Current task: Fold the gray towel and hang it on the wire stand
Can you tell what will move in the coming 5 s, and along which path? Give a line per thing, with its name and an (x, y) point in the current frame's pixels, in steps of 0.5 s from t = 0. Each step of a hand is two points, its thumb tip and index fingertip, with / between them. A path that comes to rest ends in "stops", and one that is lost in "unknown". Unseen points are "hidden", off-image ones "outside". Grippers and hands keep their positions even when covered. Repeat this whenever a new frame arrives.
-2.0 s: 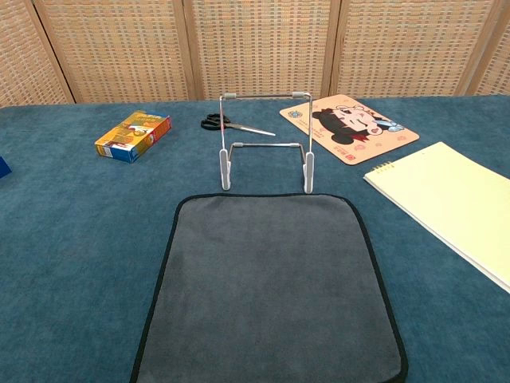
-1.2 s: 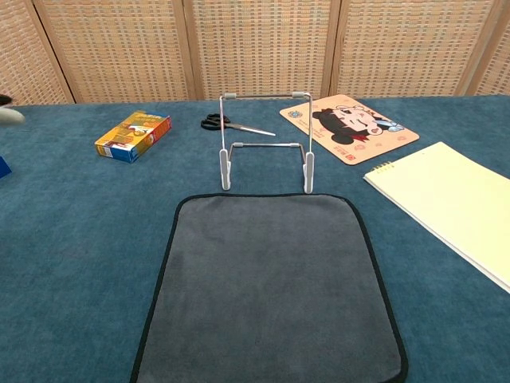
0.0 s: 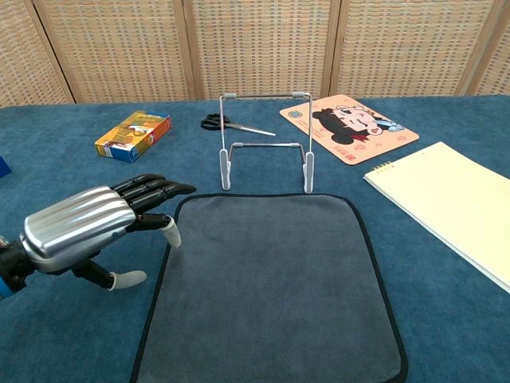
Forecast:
gray and blue towel: (269, 292) (269, 292) (269, 292) (269, 292) (252, 290) (205, 288) (146, 285) (121, 282) (142, 284) (148, 282) (155, 278)
left robot hand: (145, 275)/(178, 245) (154, 279)/(180, 256) (159, 278)/(179, 261) (167, 270)/(181, 263) (148, 263)/(154, 260) (104, 255)/(110, 252) (48, 246)/(55, 243) (46, 239)/(54, 237) (115, 233)/(122, 231) (171, 253)/(176, 254) (190, 249)/(196, 250)

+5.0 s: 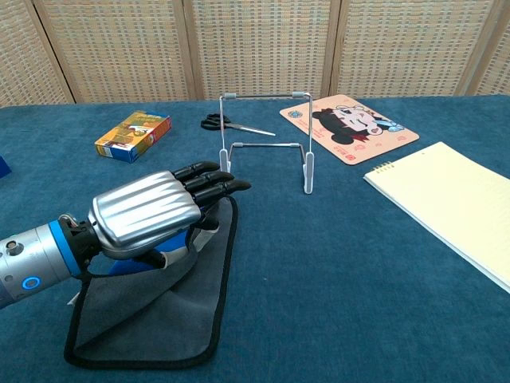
gray and blue towel: (155, 278) (155, 278) (155, 278) (155, 278) (155, 278) (155, 278) (156, 278) (157, 277) (162, 278) stops
left robot hand: (190, 249)/(196, 250) (167, 240)/(223, 191) (105, 235)/(148, 202) (72, 271)/(104, 248) (68, 269)/(98, 248) (62, 279)/(87, 264) (70, 278)/(80, 272) (80, 270)/(85, 267) (127, 267)/(132, 264) (174, 288)/(180, 286) (192, 269)/(197, 265)

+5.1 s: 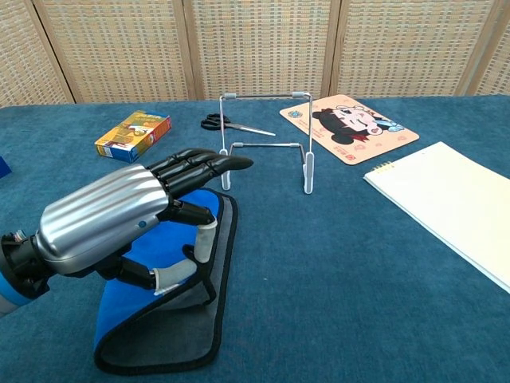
left robot hand: (195, 265)/(201, 261) (211, 289)/(235, 248) (216, 288)/(269, 186) (158, 172)/(183, 101) (151, 168)/(168, 131) (155, 186)/(167, 162) (158, 193)/(166, 178) (158, 200)/(165, 188) (161, 201)/(166, 188) (160, 202)/(166, 189) (156, 209)/(155, 202)

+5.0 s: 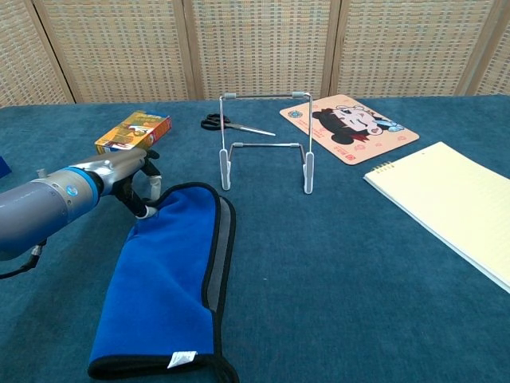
gray and blue towel: (163, 283) (163, 282) (170, 256) (183, 197) (187, 92) (184, 22) (210, 2) (278, 22) (295, 43) (274, 56) (254, 75)
left robot hand: (156, 209)/(155, 202) (154, 203)/(151, 195) (156, 161)/(153, 152) (153, 90)/(149, 80) (143, 9)/(142, 0) outside outside outside outside outside outside

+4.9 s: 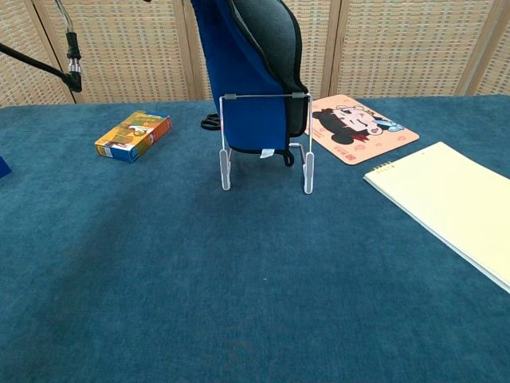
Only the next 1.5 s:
gray and blue towel: (253, 70) (255, 92) (258, 114) (254, 136)
left robot hand: outside (204, 44)/(199, 28) (208, 86)/(204, 51) (193, 80)/(186, 10)

